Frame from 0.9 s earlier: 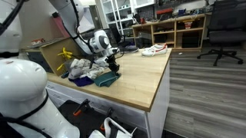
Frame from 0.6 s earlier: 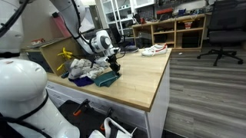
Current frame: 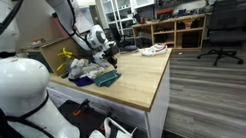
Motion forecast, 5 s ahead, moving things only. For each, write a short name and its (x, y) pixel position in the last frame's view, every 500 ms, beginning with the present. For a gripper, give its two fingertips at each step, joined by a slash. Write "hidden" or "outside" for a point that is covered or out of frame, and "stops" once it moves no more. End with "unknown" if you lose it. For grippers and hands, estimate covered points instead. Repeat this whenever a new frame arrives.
teal folded cloth: (107, 79) (107, 79) (107, 79) (109, 78) (119, 74) (130, 70) (135, 68) stops
gripper: (116, 68)/(116, 68) (109, 70)/(109, 70) (111, 74)/(111, 74) (114, 75)/(114, 75) (125, 71)/(125, 71) (135, 68)/(135, 68) (141, 64)/(141, 64) (139, 59)/(139, 59) (126, 57)/(126, 57) (111, 55)/(111, 55) (102, 53)/(102, 53)

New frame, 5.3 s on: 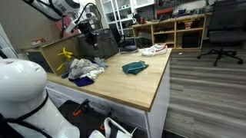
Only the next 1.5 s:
gripper: (97, 50)/(97, 50) (86, 45)/(86, 45) (80, 45)/(80, 45) (83, 48)/(80, 49)

